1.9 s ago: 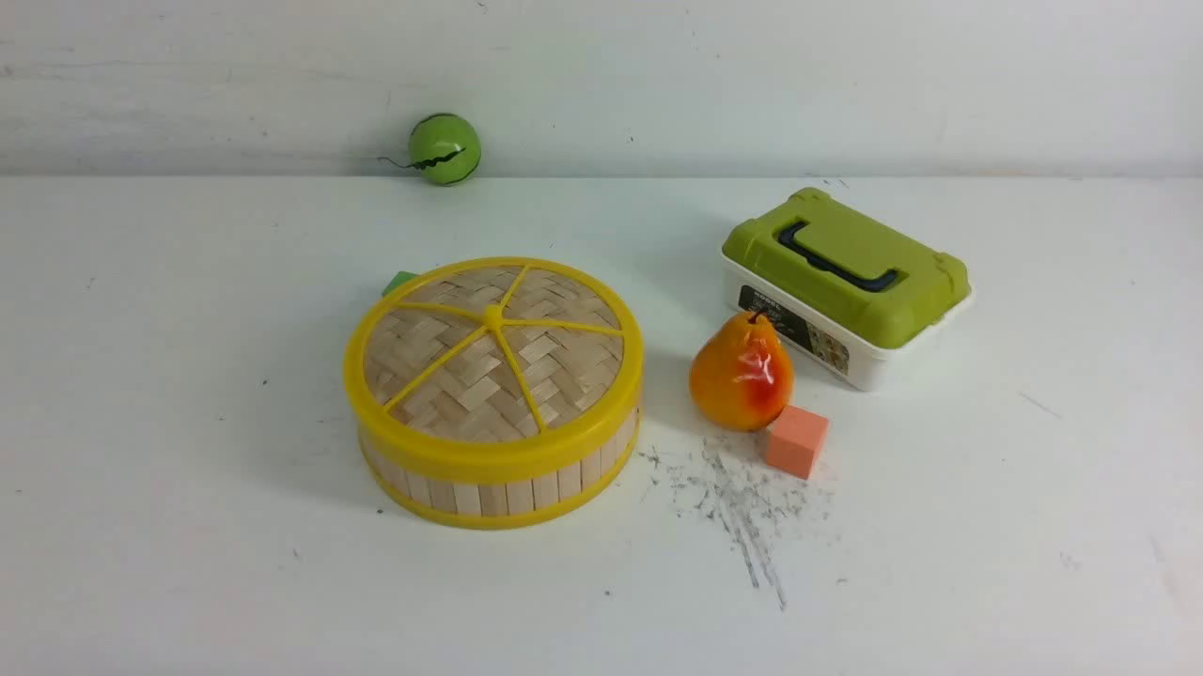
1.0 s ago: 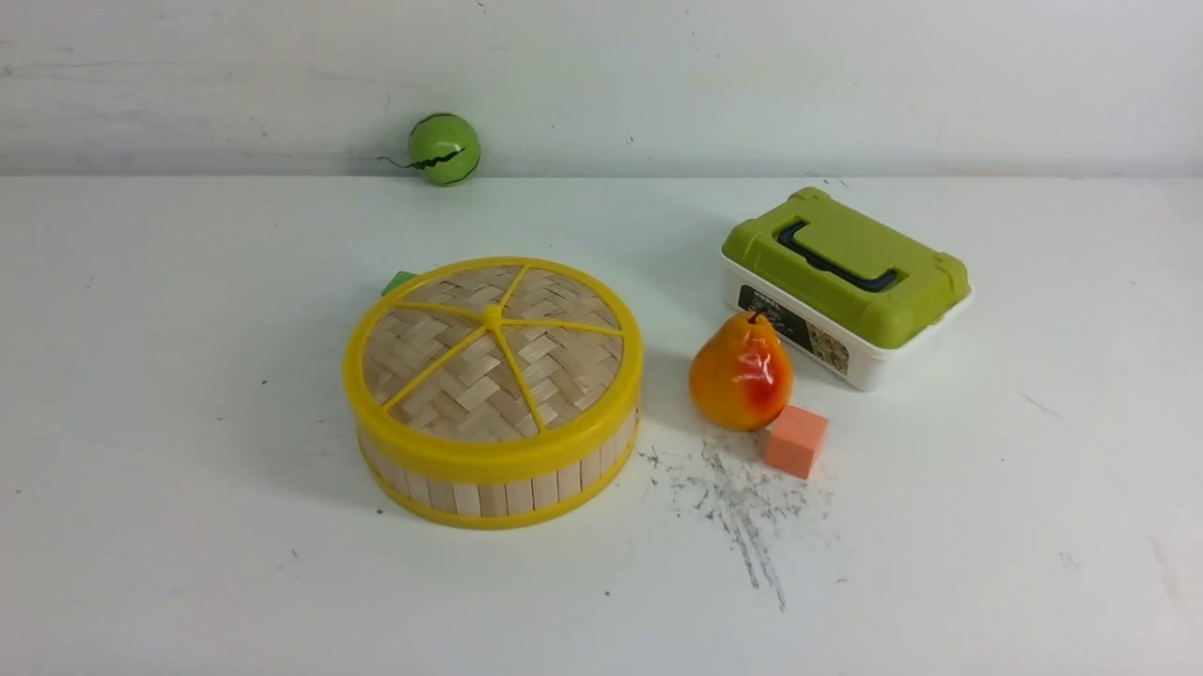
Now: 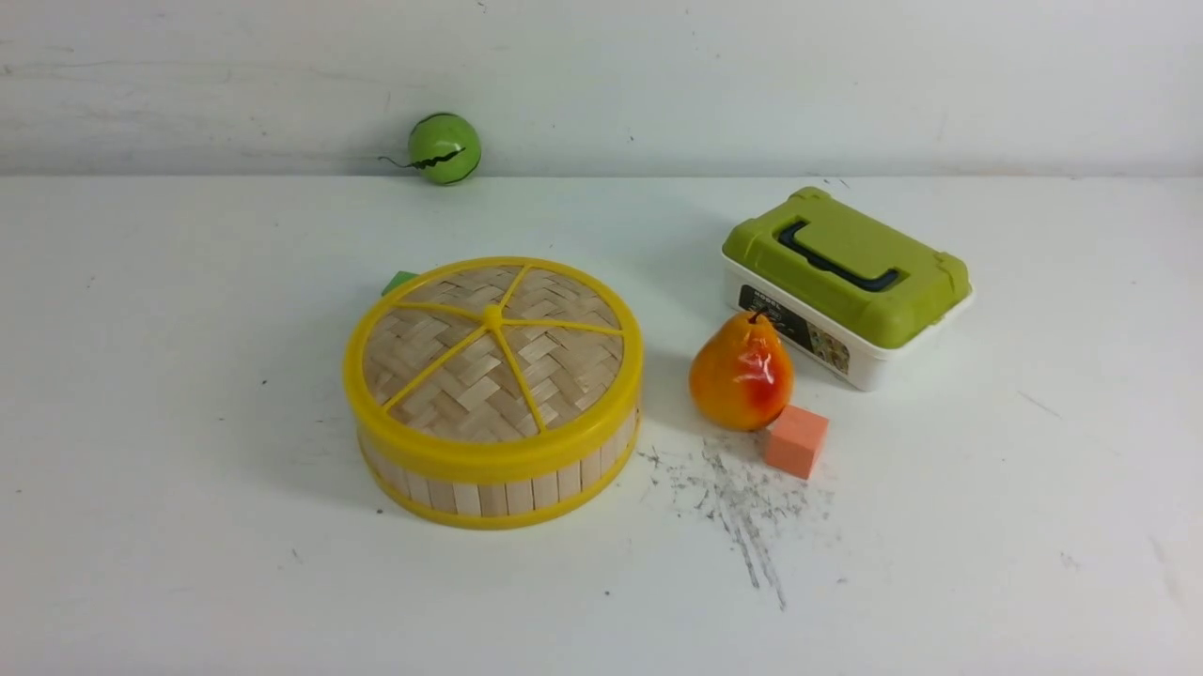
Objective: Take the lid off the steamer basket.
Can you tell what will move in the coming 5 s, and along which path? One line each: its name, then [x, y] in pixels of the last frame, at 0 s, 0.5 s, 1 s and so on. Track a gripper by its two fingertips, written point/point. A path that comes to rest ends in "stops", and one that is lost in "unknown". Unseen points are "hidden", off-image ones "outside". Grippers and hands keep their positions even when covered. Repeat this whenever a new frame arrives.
yellow-rimmed woven steamer lid: [493, 362] [493, 362] [493, 362] [493, 362] [493, 362] [493, 362] [493, 362] [493, 362] [487, 355] [352, 133] [147, 304]
robot's left gripper: outside outside outside outside [391, 269]/[391, 269] [472, 267]/[483, 266] [448, 279]/[495, 288] [480, 315]/[524, 328] [487, 310]/[504, 314] [332, 62]/[354, 70] [141, 310]/[162, 313]

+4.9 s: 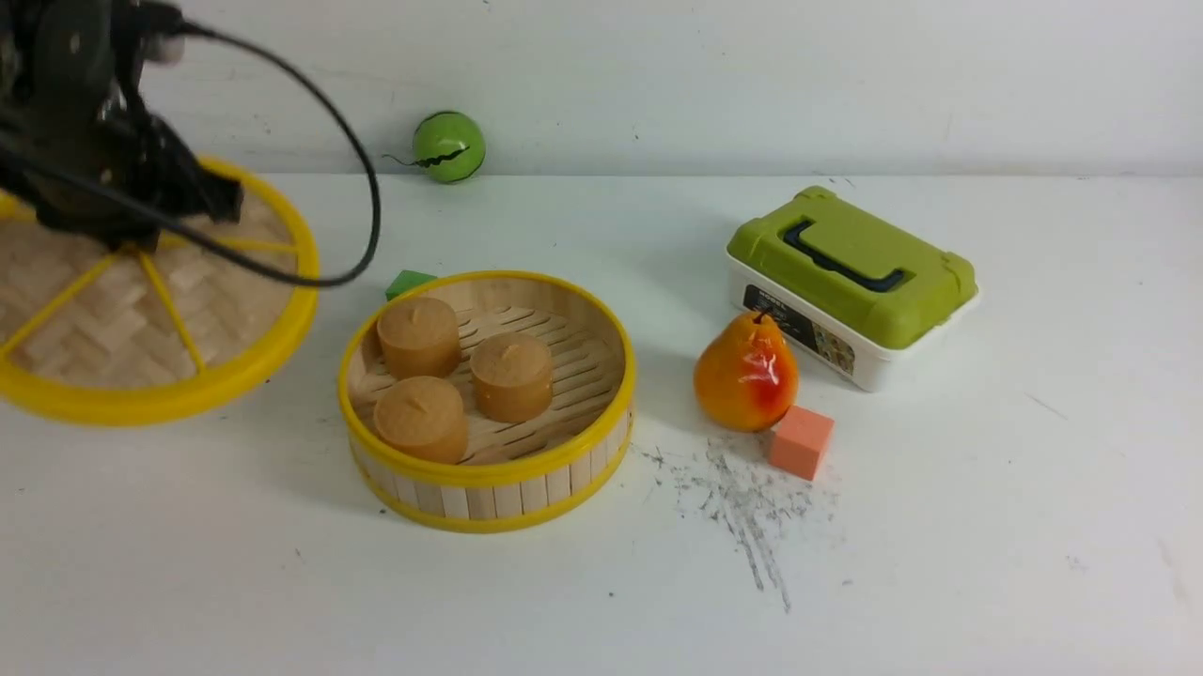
yellow-rimmed woven steamer lid: [132, 285] [208, 378] [245, 401] [251, 421] stops
bamboo steamer basket: [487, 402] [519, 395] [540, 391] stops
robot's left gripper: [128, 231]/[150, 235] [209, 373]/[227, 376] [237, 358]/[255, 359] [207, 352]/[244, 351] [49, 2]/[49, 2] [33, 434]/[33, 434] [106, 633]/[106, 633] outside outside stops

